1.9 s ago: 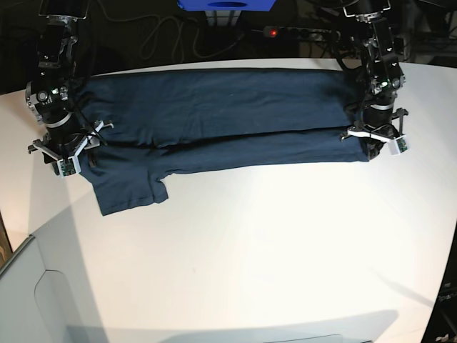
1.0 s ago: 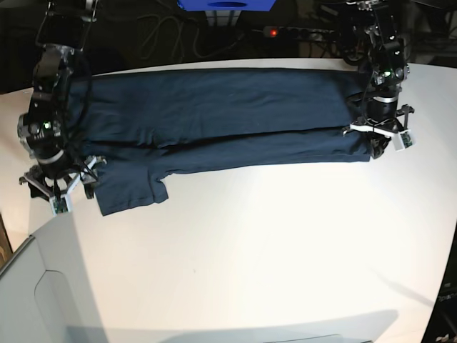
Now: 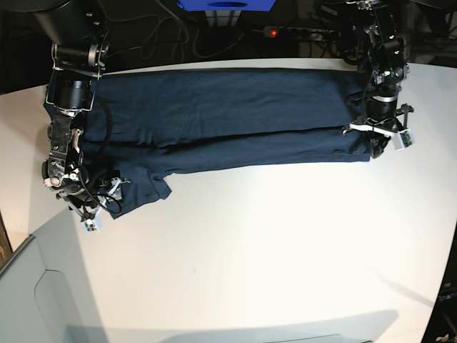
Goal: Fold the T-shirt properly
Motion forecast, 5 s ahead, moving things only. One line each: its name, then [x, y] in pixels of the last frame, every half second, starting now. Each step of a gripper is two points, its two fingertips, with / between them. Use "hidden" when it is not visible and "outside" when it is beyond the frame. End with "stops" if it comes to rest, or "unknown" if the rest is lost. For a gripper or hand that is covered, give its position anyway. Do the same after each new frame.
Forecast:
robot's left gripper: [384, 156]/[384, 156] [384, 157]/[384, 157] [385, 156]/[385, 156] [387, 157]/[387, 157] [387, 153]/[387, 153] [397, 141]/[397, 141] [392, 128]/[392, 128] [398, 140]/[386, 146] [391, 141]/[380, 146] [379, 145]/[373, 148] [378, 139]/[377, 139]
robot's right gripper: [112, 204]/[94, 207] [99, 211]/[98, 211] [90, 182]/[89, 183] [92, 135]/[91, 135] [80, 117]/[79, 118] [83, 116]/[82, 117] stops

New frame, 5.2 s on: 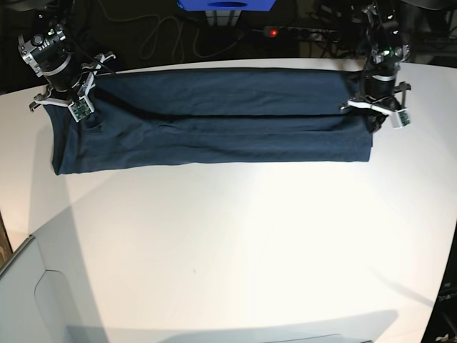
robot's left gripper: [384, 130]/[384, 130] [394, 125]/[394, 125] [394, 125]/[394, 125] [394, 122]/[393, 123] [390, 118]/[390, 119] [389, 116]/[389, 117] [391, 116]/[387, 118] [402, 110]/[391, 117] [398, 100]/[387, 107] [387, 102]/[376, 109] [386, 102]/[375, 108]
robot's right gripper: [84, 116]/[83, 116] [84, 116]/[83, 116] [85, 112]/[81, 115] [77, 108]/[53, 117] [94, 106]/[72, 115] [75, 104]/[54, 111] [76, 115]/[53, 123] [104, 113]/[82, 123] [108, 113]/[86, 122] stops

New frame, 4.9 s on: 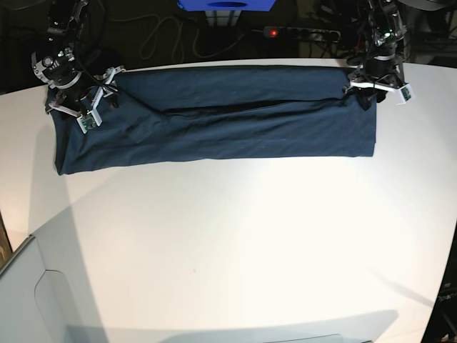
dark blue T-shirt: [212, 115] [212, 115] [212, 115] [211, 116] [201, 117] [187, 119] [174, 120] [168, 120] [163, 119] stops
robot's left gripper: [386, 102]/[374, 108] [393, 106]/[381, 112] [392, 104]/[381, 111] [377, 111]/[371, 114] [370, 117]/[369, 118] [301, 138]/[299, 138] [223, 138]/[221, 137] [195, 134]/[193, 133] [185, 134]/[183, 133] [185, 134]/[183, 133] [178, 131]/[177, 129]

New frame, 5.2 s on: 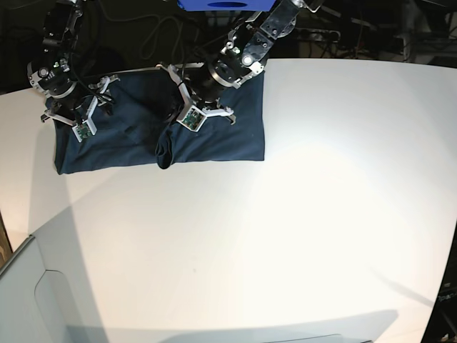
dark blue T-shirt: [161, 118] [161, 118] [161, 118] [161, 118] [160, 119] [159, 121] [154, 118] [174, 120] [192, 121] [199, 121] [200, 121]
robot's left gripper: [178, 131]/[177, 130] [186, 140]/[169, 128] [214, 154]/[195, 144] [296, 160]/[277, 159] [309, 155]/[291, 155] [311, 149]/[292, 150] [309, 139]/[291, 139] [290, 132]/[272, 132] [276, 137]/[259, 135] stops
robot's right gripper: [102, 122]/[81, 131] [102, 122]/[81, 130] [102, 122]/[81, 131] [69, 139]/[40, 143] [71, 136]/[45, 137] [64, 136]/[62, 137] [60, 132]/[58, 132] [95, 147]/[93, 148] [188, 140]/[186, 142] [216, 131]/[214, 133] [215, 130]/[213, 132]

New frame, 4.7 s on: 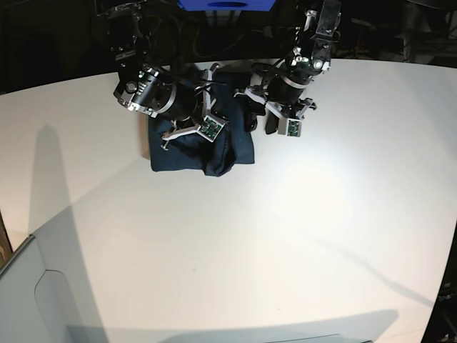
robot's left gripper: [276, 136]/[259, 134] [277, 136]/[259, 134] [313, 137]/[295, 137] [356, 134]/[339, 137] [355, 133]/[338, 136] [356, 133]/[338, 137] [355, 133]/[338, 136] [356, 133]/[338, 136] [366, 129]/[349, 133] [371, 126]/[354, 130] [370, 120]/[353, 124]
robot's right gripper: [219, 130]/[217, 132] [219, 123]/[208, 139] [175, 143]/[155, 160] [185, 129]/[166, 147] [184, 131]/[184, 132] [222, 98]/[221, 98] [237, 82]/[237, 83] [216, 98]/[211, 106] [223, 100]/[222, 102] [244, 105]/[243, 107] [225, 136]/[224, 138]

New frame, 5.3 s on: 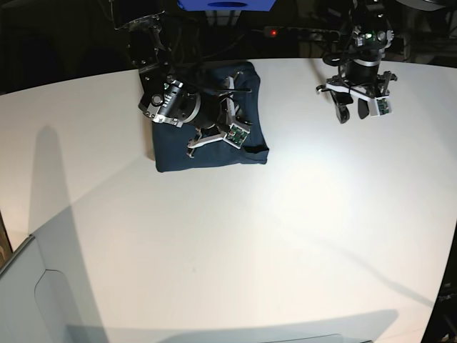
dark blue T-shirt: [206, 117] [206, 117] [206, 117] [206, 117] [203, 119] [194, 126] [177, 140] [166, 147] [164, 144] [165, 142] [166, 139]
robot's left gripper: [370, 118]/[352, 122] [354, 131]/[334, 138] [280, 122]/[257, 126] [279, 116]/[257, 121] [260, 115]/[254, 116] [251, 143]/[247, 143] [226, 193]/[223, 192] [170, 195]/[169, 192] [163, 192]/[163, 189] [165, 202]/[164, 187] [179, 227]/[174, 211]
robot's right gripper: [241, 135]/[240, 137] [189, 151]/[188, 152] [151, 143]/[149, 144] [146, 141]/[144, 143] [146, 134]/[144, 135] [105, 135]/[103, 136] [55, 120]/[53, 120] [54, 100]/[52, 101] [56, 101]/[54, 102] [56, 102]/[54, 102] [62, 103]/[60, 104]

